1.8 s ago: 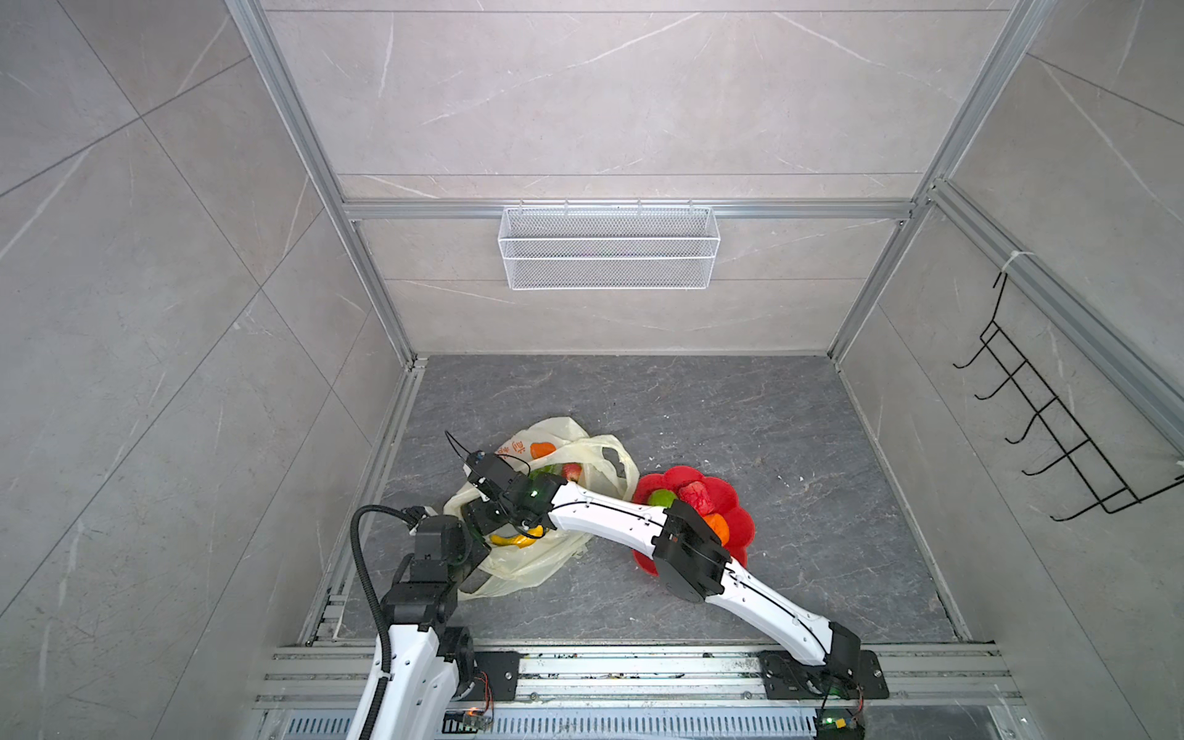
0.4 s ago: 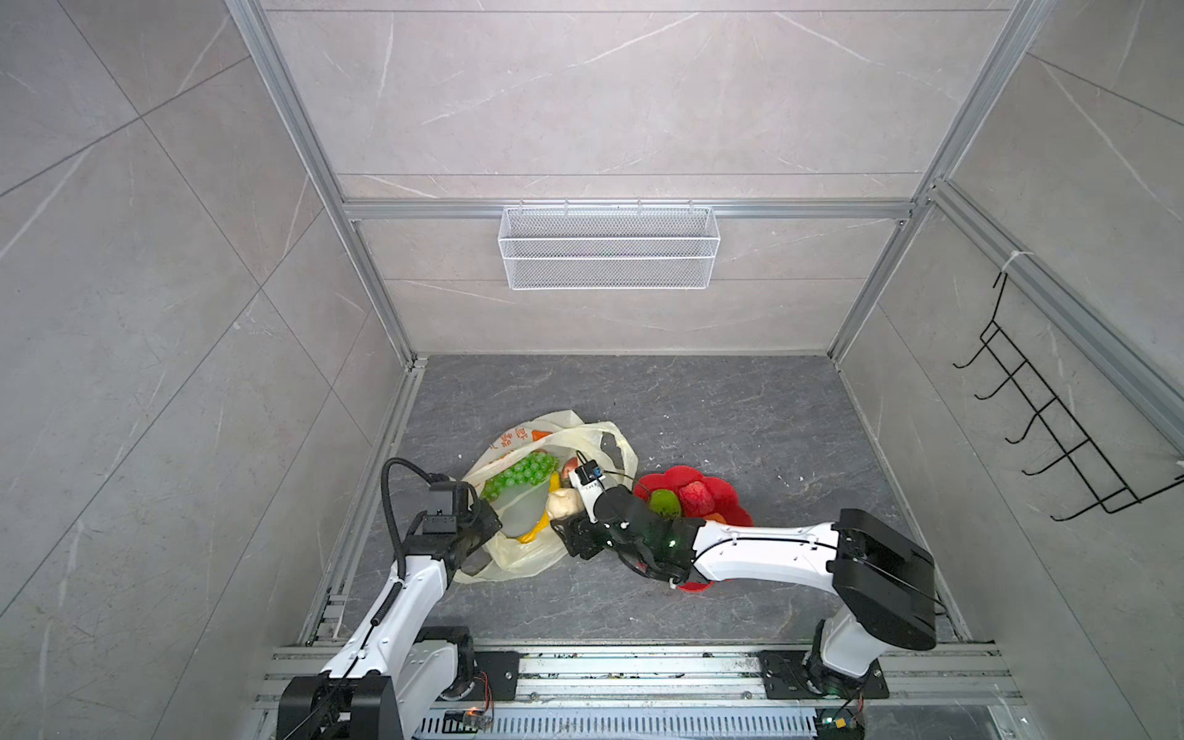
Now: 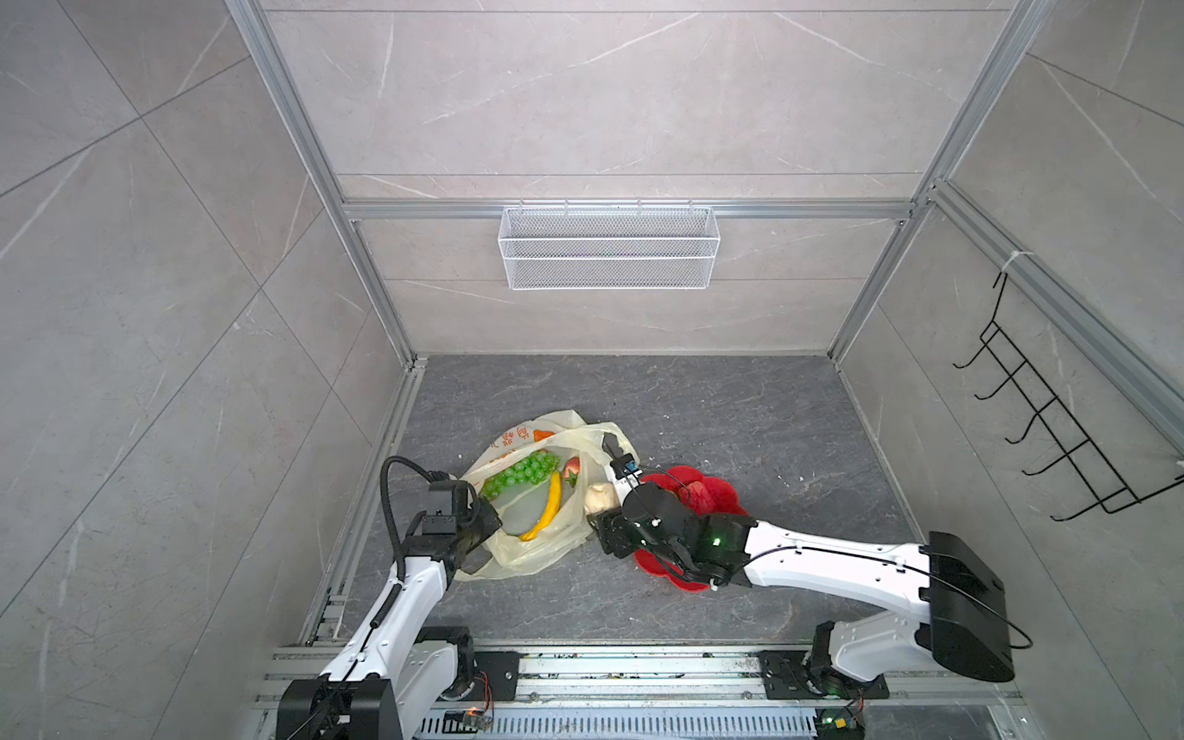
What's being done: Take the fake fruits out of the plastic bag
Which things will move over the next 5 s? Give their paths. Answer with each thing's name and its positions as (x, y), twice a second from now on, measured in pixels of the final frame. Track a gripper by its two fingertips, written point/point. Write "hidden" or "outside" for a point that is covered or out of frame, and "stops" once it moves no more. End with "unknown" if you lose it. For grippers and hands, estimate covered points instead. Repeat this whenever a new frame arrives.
beige fake fruit: (601, 499) hidden hidden hidden (689, 555) stops
right gripper: (592, 520)/(612, 499) (662, 538)/(688, 535) (675, 561)/(701, 553) (673, 565)/(705, 558) (663, 556)/(696, 547) (608, 521)/(635, 511) (548, 488)/(571, 481) (555, 477)/(579, 472) (559, 477)/(581, 473) (561, 480)/(581, 476) (571, 491)/(591, 486)

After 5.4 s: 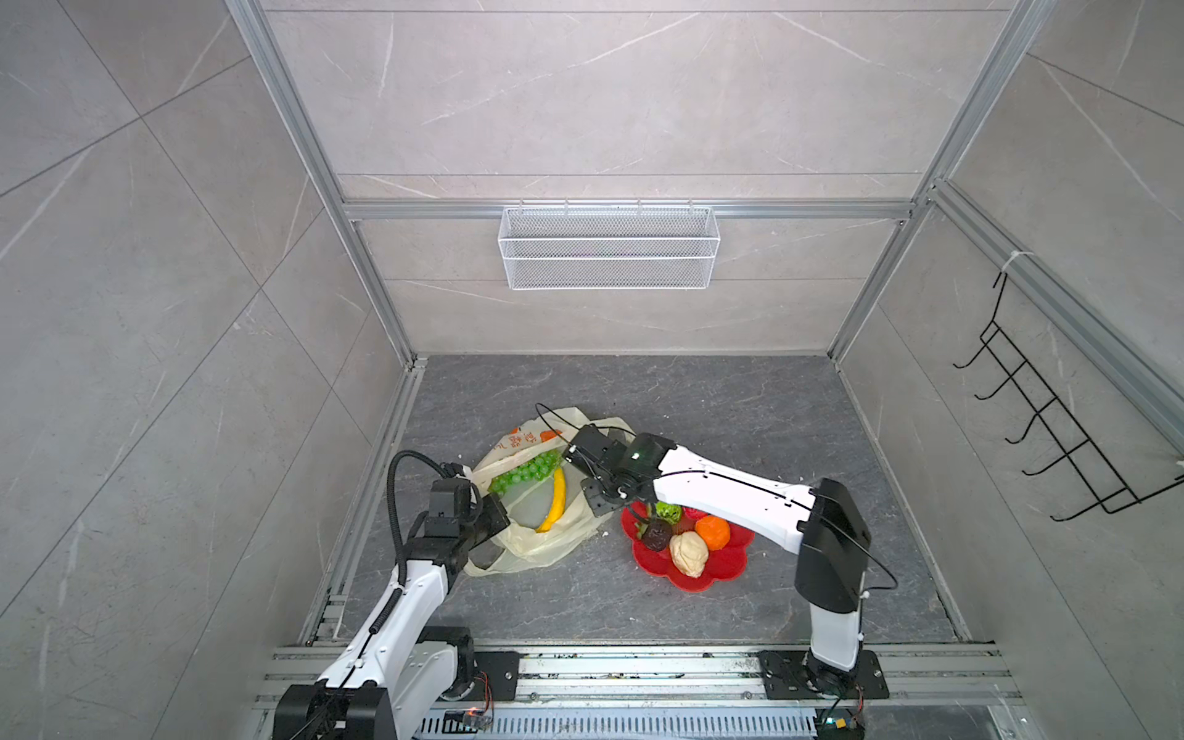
right gripper: (592, 511)/(610, 503) (668, 538)/(688, 531) (679, 566)/(700, 557) (658, 574)/(678, 565) (646, 575)/(666, 566) (644, 575)/(667, 565) (644, 570)/(670, 560) (625, 550)/(650, 540) (572, 527)/(595, 516) (537, 517)/(560, 508) (541, 511)/(565, 504)

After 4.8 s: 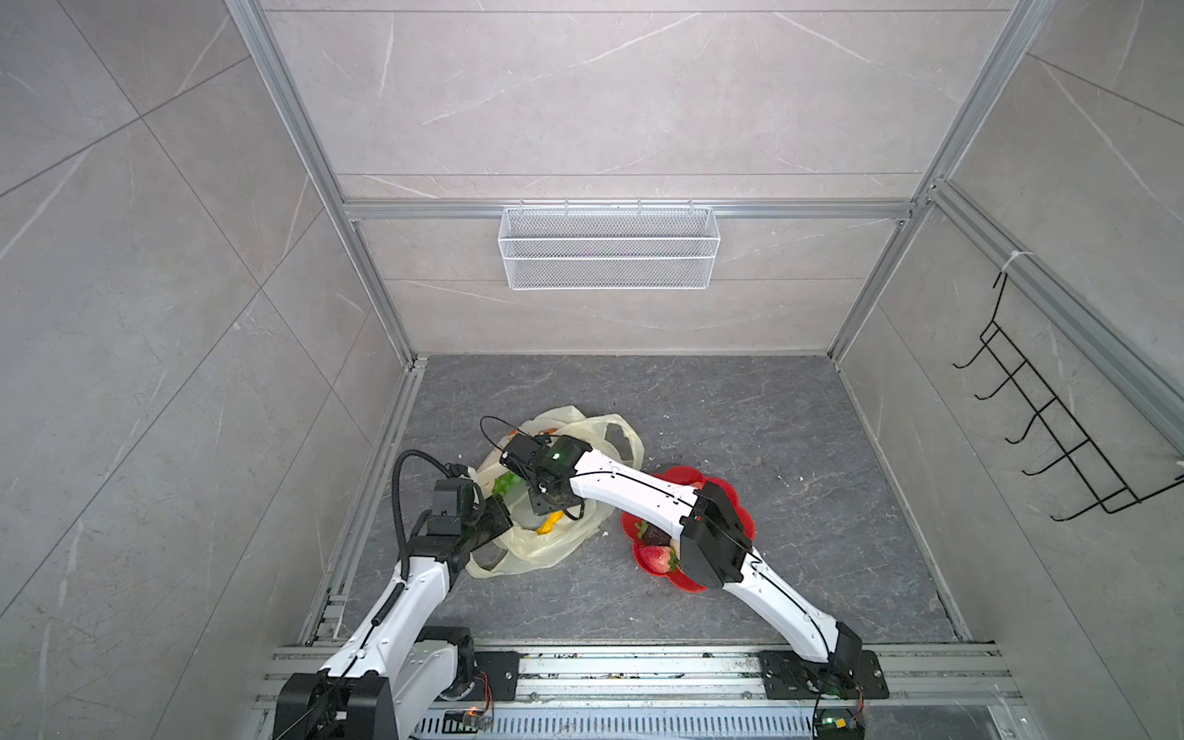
yellow fake banana: (557, 503) (561, 503) (564, 501) (570, 499) (570, 489) (569, 481) (568, 487) (568, 481) (579, 507) (622, 512) (706, 530)
left gripper: (501, 511)/(507, 518) (501, 511)/(507, 518) (501, 511)/(507, 518) (504, 511)/(509, 518) (511, 512)/(516, 519) (526, 513)/(530, 521) stops
right gripper: (538, 512)/(562, 505) (546, 509)/(568, 503) (549, 509)/(568, 503) (555, 508)/(572, 502) (559, 492)/(575, 487) (558, 477)/(572, 472) (567, 474)/(581, 471) (572, 468)/(586, 466) (577, 494)/(594, 492) (616, 507)/(633, 503) (704, 508)/(721, 508)

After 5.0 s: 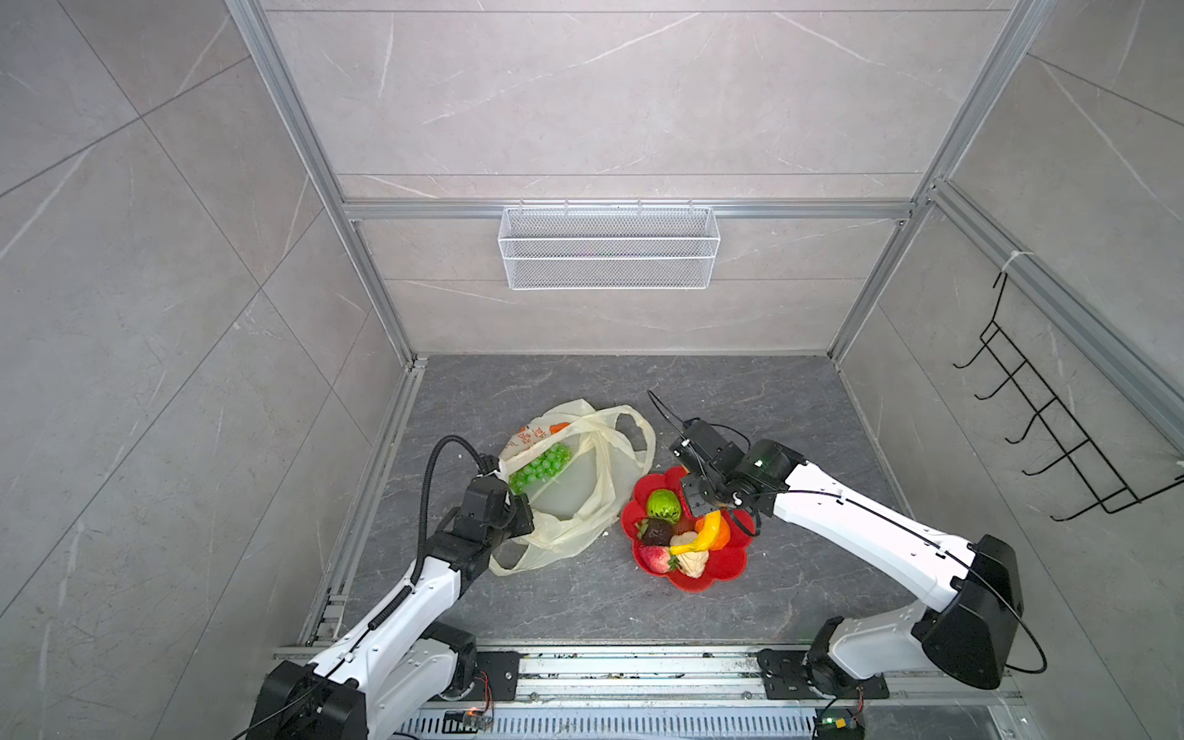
yellow fake banana: (705, 529) (727, 546) stops
right gripper: (703, 507)/(720, 507) (723, 527)/(740, 524) (727, 533)/(744, 529) (727, 533)/(744, 529) (725, 532)/(745, 529) (721, 532)/(746, 528) (712, 524)/(742, 520) (603, 498)/(628, 496) (573, 463)/(594, 471) (566, 455)/(582, 468) (565, 452)/(578, 466)

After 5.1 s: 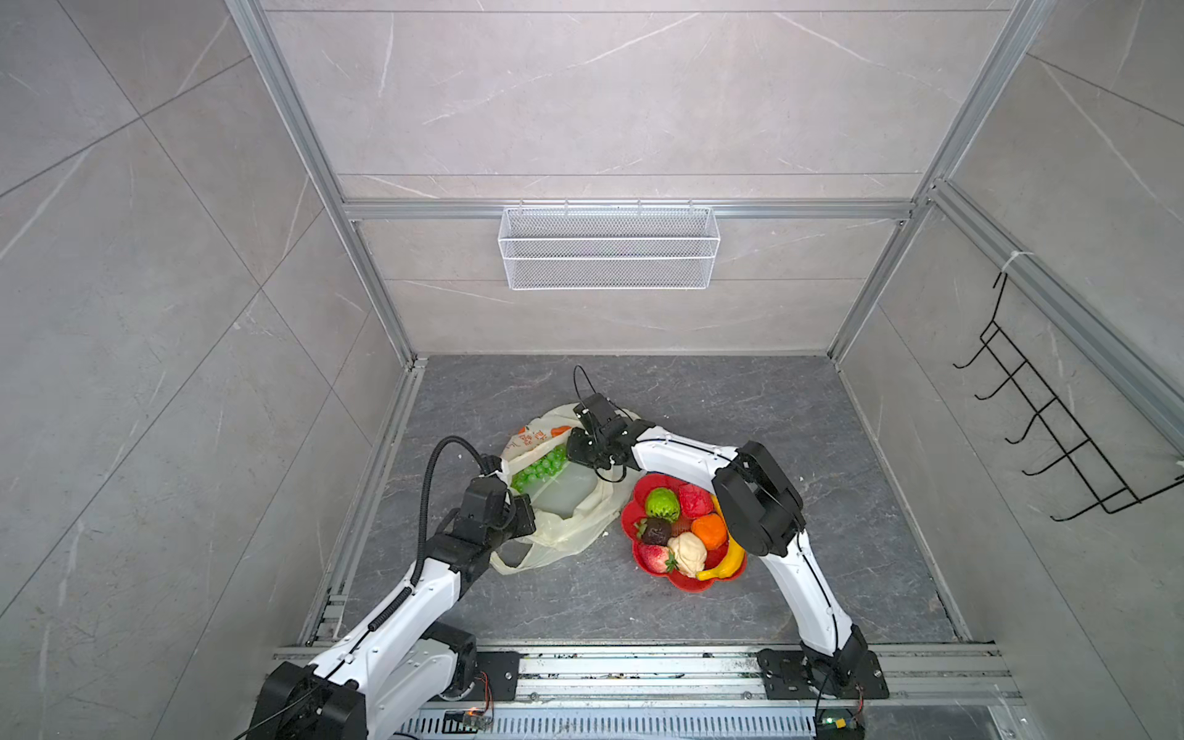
green fake grape bunch: (540, 468) (540, 468) (540, 468) (539, 468) (547, 474) (568, 478) (601, 479) (638, 482) (639, 498) (640, 512) (638, 508)
right gripper: (564, 451)/(577, 466) (559, 448)/(569, 463) (559, 450)/(565, 460) (555, 455)/(561, 462) (559, 467)/(564, 474) (575, 469)/(581, 477) (608, 465)/(614, 474) (647, 467)/(653, 476) (644, 480)/(650, 490) (640, 491)/(646, 500) (641, 479)/(646, 488)

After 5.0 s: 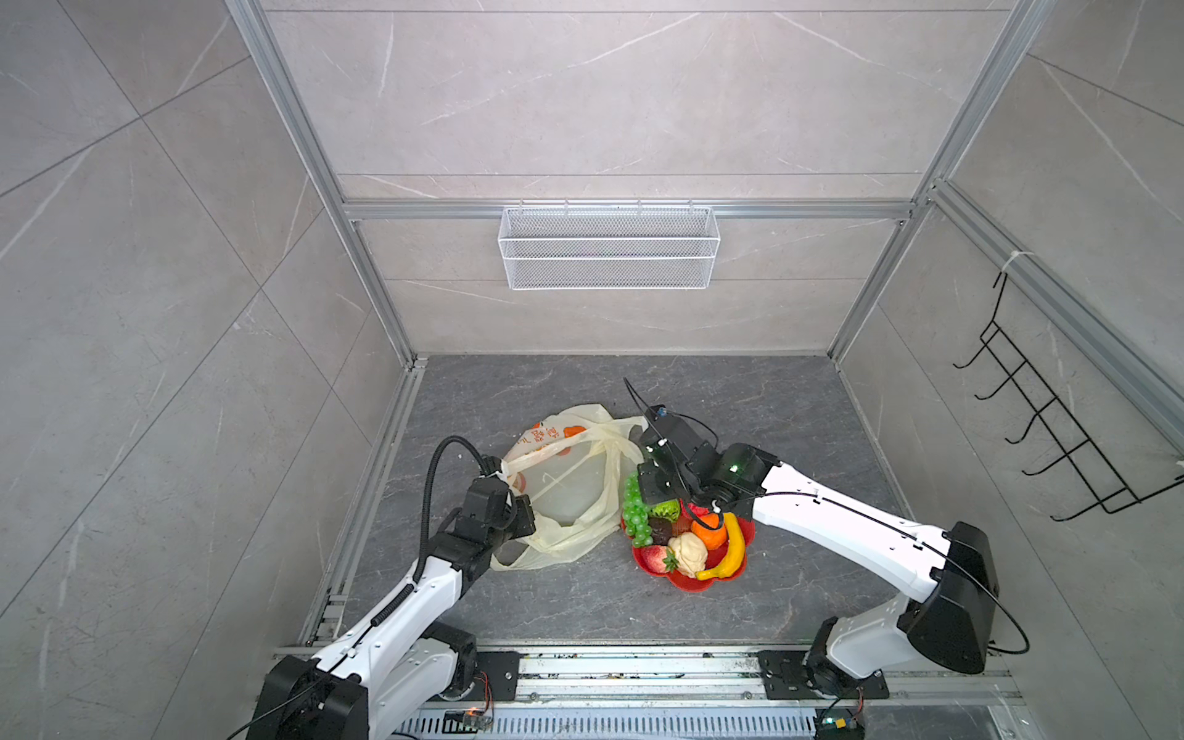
pale yellow plastic bag: (574, 487) (574, 487) (574, 487) (574, 487) (574, 487) (574, 487) (584, 452) (599, 413) (615, 379) (628, 379) (638, 380)
left gripper: (525, 509)/(529, 516) (525, 509)/(529, 516) (525, 509)/(529, 516) (525, 509)/(529, 516) (525, 509)/(529, 516) (525, 509)/(529, 516) (536, 461)/(540, 469) (555, 408)/(559, 415) (578, 361)/(581, 369) (590, 356)/(594, 364) (597, 350)/(601, 363)
right gripper: (640, 479)/(646, 488) (651, 470)/(657, 479) (663, 475)/(667, 484) (664, 472)/(669, 490) (672, 464)/(679, 488) (696, 457)/(701, 490) (718, 474)/(724, 509) (733, 486)/(740, 522) (743, 493)/(751, 530) (750, 498)/(757, 535) (754, 502)/(762, 539)

